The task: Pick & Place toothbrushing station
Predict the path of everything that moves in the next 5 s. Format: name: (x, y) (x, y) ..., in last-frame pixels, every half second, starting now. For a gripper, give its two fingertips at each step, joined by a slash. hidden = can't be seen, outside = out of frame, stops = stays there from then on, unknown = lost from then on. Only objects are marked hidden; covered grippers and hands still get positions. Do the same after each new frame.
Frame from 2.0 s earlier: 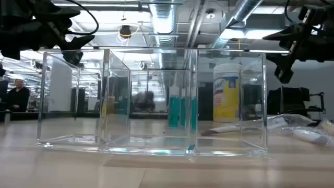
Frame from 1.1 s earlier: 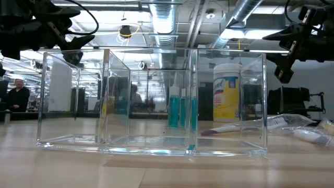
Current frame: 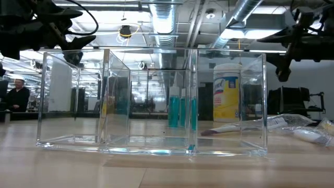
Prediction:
robot's left gripper: (96, 38)/(85, 17) (101, 33)/(93, 13) (92, 12)/outside (86, 18)/(83, 0) (97, 23)/(94, 5) (136, 32)/(138, 22) (164, 59)/(168, 50) (166, 76)/(172, 68) (169, 82)/(175, 75) (170, 86)/(176, 79) (169, 95)/(176, 89)
robot's right gripper: (255, 44)/(253, 56) (255, 39)/(253, 51) outside/(262, 3) outside outside outside outside stops

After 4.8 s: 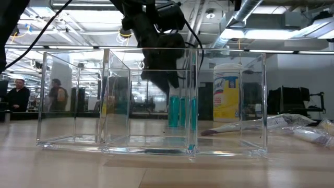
clear acrylic organizer: (152, 101) (152, 101) (152, 101) (152, 101) (152, 101) (152, 101) (150, 101) (138, 101) (132, 101) stops
teal mouthwash bottle: (174, 107) (174, 107) (173, 107) (173, 106) (176, 85) (177, 42) (165, 24) (134, 51) (121, 75) (120, 92) (123, 92)
robot's left gripper: (169, 95)/(176, 88) (170, 94)/(177, 88) (168, 98)/(174, 93) (173, 95)/(175, 93) (175, 84)/(177, 82) (174, 15)/(175, 9) (166, 1)/outside (146, 8)/outside (124, 58)/(116, 50) (129, 66)/(121, 59) (134, 67)/(118, 52)

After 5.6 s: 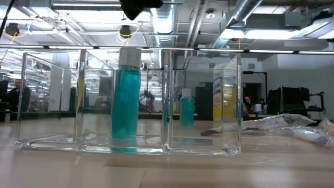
teal mouthwash bottle: (187, 108) (187, 108) (187, 108) (187, 108) (187, 108) (187, 108) (187, 108) (199, 113) (221, 121) (233, 121) (233, 121)
robot's left gripper: (160, 6)/outside outside (139, 15)/(143, 6) (140, 26)/(145, 19) (117, 20)/(121, 14) (108, 31)/(112, 25) (108, 32)/(111, 26) (108, 32)/(111, 26) (108, 32)/(111, 26) (113, 42)/(116, 37) (114, 42)/(116, 37)
robot's right gripper: outside (208, 11)/(208, 20) (195, 51)/(194, 59) (188, 63)/(189, 70) (182, 77)/(184, 84) (180, 76)/(182, 83) (184, 86)/(187, 92) (182, 90)/(185, 96) (174, 85)/(177, 91) (209, 93)/(210, 97) (238, 101)/(240, 104)

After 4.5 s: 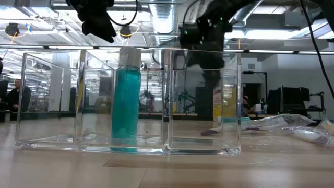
teal mouthwash bottle: (233, 121) (233, 121) (233, 121) (232, 121) (231, 121) (231, 121) (211, 107) (190, 93) (153, 38) (148, 30) (147, 15)
robot's left gripper: (113, 42)/(116, 37) (114, 42)/(116, 37) (114, 42)/(116, 38) (114, 43)/(116, 38) (114, 43)/(116, 38) (113, 44)/(116, 39) (113, 44)/(116, 40) (116, 43)/(119, 38) (128, 32)/(131, 23) (137, 13)/outside (138, 16)/(138, 3)
robot's right gripper: (209, 93)/(210, 97) (238, 101)/(240, 104) (236, 115)/(237, 117) (230, 118)/(231, 121) (225, 100)/(227, 104) (233, 119)/(234, 121) (224, 122)/(225, 123) (187, 91)/(187, 93) (154, 38)/(154, 40) (149, 30)/(149, 32) (147, 14)/(147, 17)

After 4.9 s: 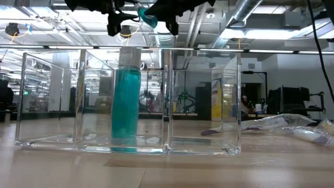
teal mouthwash bottle: (147, 16) (147, 15) (147, 17) (147, 18) (143, 16) (134, 15) (117, 10) (115, 1) (148, 4) (154, 15) (154, 34)
robot's left gripper: (138, 16)/(138, 3) (139, 16)/(139, 3) (143, 20)/(143, 7) (144, 19)/(145, 13) (142, 16)/(142, 10) (135, 10)/(134, 3) outside outside outside (161, 0)/outside (161, 17)/(155, 7)
robot's right gripper: (147, 15)/(147, 18) (147, 14)/(147, 17) (147, 15)/(147, 17) (148, 17)/(148, 19) (150, 7)/(151, 23) (156, 17)/(158, 32) (157, 18)/(159, 33) (156, 19)/(158, 34) (156, 17)/(158, 32) (155, 14)/(156, 30) (154, 12)/(155, 28)

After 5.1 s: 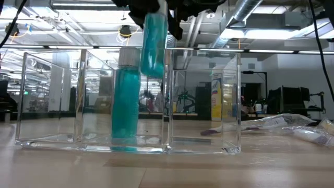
clear acrylic organizer: (129, 101) (130, 101) (139, 102) (149, 102) (152, 102) (155, 102) stops
teal mouthwash bottle: (127, 93) (124, 93) (131, 94) (142, 94) (145, 94) (143, 94) stops
teal mouthwash bottle: (154, 38) (149, 62) (164, 64) (171, 60) (173, 54) (173, 92) (156, 92) stops
robot's left gripper: (161, 24)/(155, 15) (158, 43)/(152, 34) (170, 46)/(166, 39) (174, 41)/(170, 33) (178, 35)/(173, 25) (180, 33)/(172, 19) (181, 29)/(174, 14) outside outside outside outside
robot's right gripper: (154, 11)/(155, 28) (153, 9)/(153, 26) (152, 6)/(152, 23) (151, 4)/(151, 22) (151, 4)/(151, 22) (151, 3)/(151, 21) (152, 2)/(151, 20) outside/(158, 5) (206, 52)/(206, 52) (236, 76)/(236, 76) (258, 85)/(258, 85)

